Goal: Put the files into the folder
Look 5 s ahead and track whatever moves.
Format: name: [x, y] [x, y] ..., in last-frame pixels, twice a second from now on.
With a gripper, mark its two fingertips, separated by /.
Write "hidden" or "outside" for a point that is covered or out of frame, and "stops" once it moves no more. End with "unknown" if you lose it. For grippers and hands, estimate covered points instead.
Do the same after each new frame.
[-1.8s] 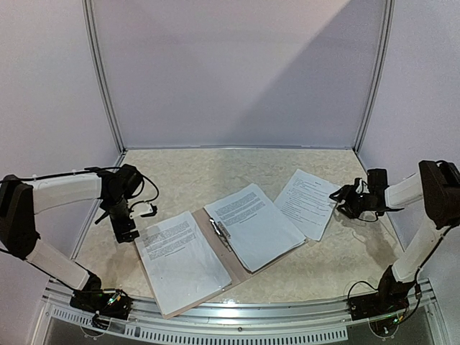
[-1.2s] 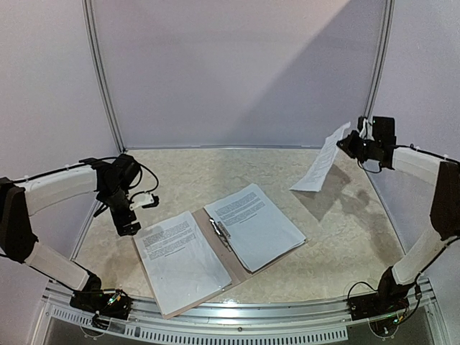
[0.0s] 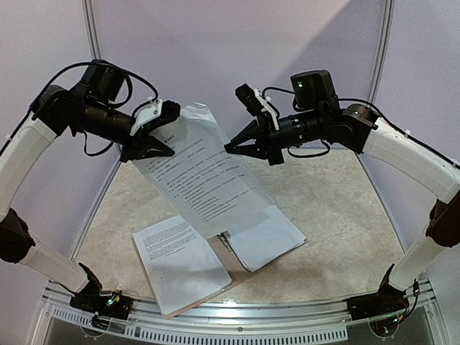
white printed sheet: [203, 172] [200, 177] [209, 176] [235, 173] [245, 199] [256, 225] stops
robot's left gripper: [174, 145]/[173, 154] [171, 162]/[171, 162] [172, 161]/[171, 167] [147, 146]/[156, 175] [112, 218]/[121, 243] [112, 229]/[122, 254] [113, 228]/[123, 252] [113, 227]/[123, 252] [115, 219]/[125, 243] [162, 188]/[168, 201] [201, 198]/[203, 207]
robot's right gripper: [227, 148]/[227, 148] [225, 166]/[229, 146] [222, 164]/[223, 162] [268, 162]/[268, 162] [277, 202]/[277, 203] [271, 211]/[271, 211] [268, 212]/[268, 212] [266, 212]/[269, 214] [275, 190]/[289, 190] [232, 219]/[239, 218] [230, 233]/[234, 233]

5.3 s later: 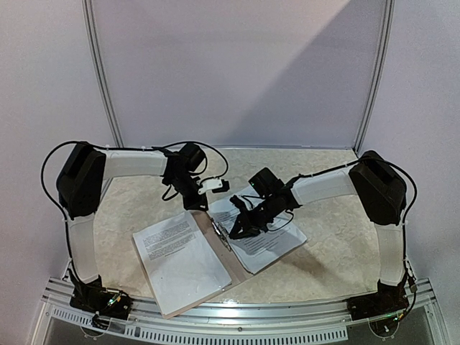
white printed sheet: [255, 226] [258, 230] [261, 234] [264, 237] [264, 237] [265, 238] [266, 241] [266, 241] [266, 241] [266, 241] [269, 245]
tan clip folder with papers: [218, 246] [220, 247] [222, 249] [223, 251] [224, 251] [224, 251] [226, 252] stops
robot's left gripper: [206, 205]/[207, 210] [210, 210]/[210, 215] [212, 213]/[212, 219] [217, 220]/[216, 226] [215, 218]/[215, 223] [217, 217]/[217, 223] [225, 217]/[225, 224] [233, 228]/[232, 235] [218, 199]/[217, 208] [181, 221]/[181, 229] [175, 224]/[176, 233]
robot's right gripper: [231, 236]/[233, 237] [231, 236]/[233, 237] [231, 237]/[233, 238] [231, 233]/[234, 234] [238, 229]/[242, 230] [237, 232]/[241, 233] [237, 232]/[241, 233] [244, 232]/[249, 233] [237, 236]/[245, 239] [231, 238]/[235, 240] [233, 244]/[235, 245]

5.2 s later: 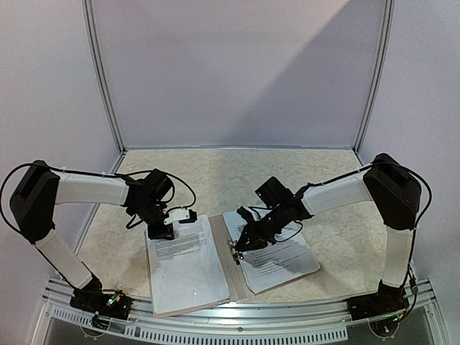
robot's right gripper: [236, 249]/[239, 250] [236, 228]/[242, 223] [236, 248]/[233, 237] [234, 250]/[232, 246] [237, 256]/[236, 253] [243, 268]/[241, 263] [231, 252]/[230, 244] [230, 253]/[229, 248] [232, 255]/[232, 253] [238, 266]/[237, 263] [232, 250]/[232, 242]

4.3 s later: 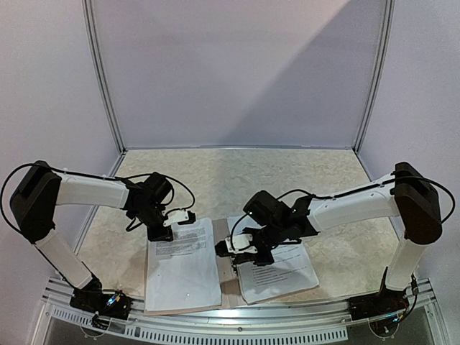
tan clip folder with papers: [227, 260] [227, 260] [228, 260] [229, 261] [229, 262] [229, 262] [229, 262] [229, 262] [225, 261] [220, 257] [219, 255]
robot's left gripper: [169, 231]/[171, 240] [169, 231]/[171, 240] [169, 231]/[170, 240] [180, 208]/[182, 220] [209, 206]/[209, 216] [222, 211]/[222, 222] [227, 213]/[227, 223] [154, 207]/[156, 218] [134, 244]/[135, 255] [138, 230]/[140, 241] [137, 233]/[140, 244]
robot's right gripper: [236, 263]/[236, 260] [235, 263]/[234, 259] [229, 236]/[235, 229] [234, 243]/[238, 241] [237, 248]/[240, 246] [244, 256]/[248, 254] [286, 222]/[296, 221] [312, 239]/[321, 237] [296, 236]/[301, 236] [289, 231]/[293, 231] [307, 236]/[313, 235]

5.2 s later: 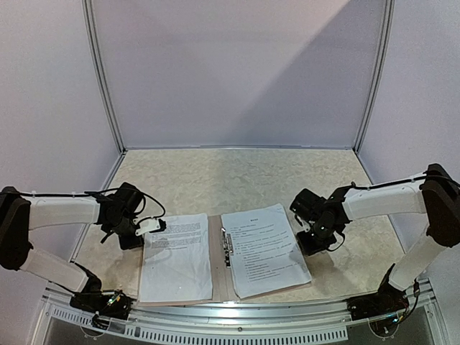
robot's left gripper: [138, 237]/[141, 248] [139, 239]/[141, 251] [147, 224]/[149, 237] [198, 198]/[199, 207] [214, 211]/[214, 217] [219, 205]/[220, 212] [228, 213]/[228, 221] [219, 200]/[219, 209] [141, 215]/[144, 224] [142, 244]/[144, 254] [145, 246]/[147, 256]
robot's right gripper: [305, 251]/[311, 249] [308, 240]/[314, 237] [247, 225]/[258, 222] [230, 241]/[235, 242] [232, 248]/[235, 249] [233, 253]/[236, 253] [235, 254]/[238, 255] [239, 238]/[243, 239] [309, 229]/[315, 227] [298, 245]/[303, 243] [297, 247]/[302, 244]

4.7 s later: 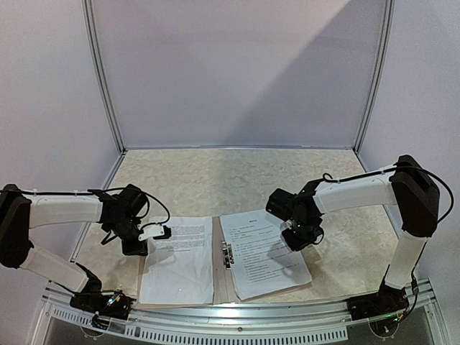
robot's left gripper: [145, 245]/[146, 256] [142, 244]/[144, 255] [132, 244]/[134, 255] [134, 245]/[136, 257] [137, 244]/[139, 255] [138, 244]/[140, 256] [155, 225]/[156, 238] [182, 211]/[182, 224] [181, 219]/[181, 231] [179, 222]/[180, 235] [179, 223]/[179, 235]
robot's right gripper: [297, 246]/[302, 243] [301, 248]/[306, 245] [297, 256]/[303, 253] [296, 236]/[303, 233] [225, 245]/[234, 244] [221, 253]/[225, 253] [228, 256]/[232, 256] [234, 250]/[239, 249] [229, 257]/[229, 243] [229, 259]/[227, 247] [225, 256]/[224, 250]

